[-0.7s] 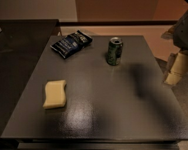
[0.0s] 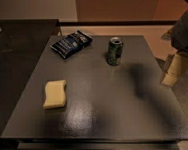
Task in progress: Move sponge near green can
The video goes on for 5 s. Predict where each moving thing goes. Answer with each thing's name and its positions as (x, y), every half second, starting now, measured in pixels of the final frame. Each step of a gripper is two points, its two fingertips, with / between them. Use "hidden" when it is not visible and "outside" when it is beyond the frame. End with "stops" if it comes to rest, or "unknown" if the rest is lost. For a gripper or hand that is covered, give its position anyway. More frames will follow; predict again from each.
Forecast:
robot gripper: (164, 86)/(162, 37) (143, 95)/(152, 48) (123, 104)/(142, 58) (98, 108)/(122, 65) (77, 107)/(103, 65) (67, 107)/(92, 68) (61, 110)/(84, 71) (56, 114)/(78, 73) (53, 116)/(74, 74) (52, 114)/(71, 77) (54, 104)/(65, 83)

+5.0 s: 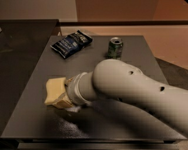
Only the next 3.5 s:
yellow sponge: (56, 91) (66, 86) (77, 80) (89, 76) (104, 75) (115, 74) (118, 72) (120, 71)
robot gripper: (54, 104)/(65, 83) (64, 98)/(75, 79) (75, 91)/(85, 75) (87, 86)/(98, 73) (101, 84)/(112, 72) (111, 82)/(123, 72) (114, 80)/(127, 70) (115, 79)/(128, 69)

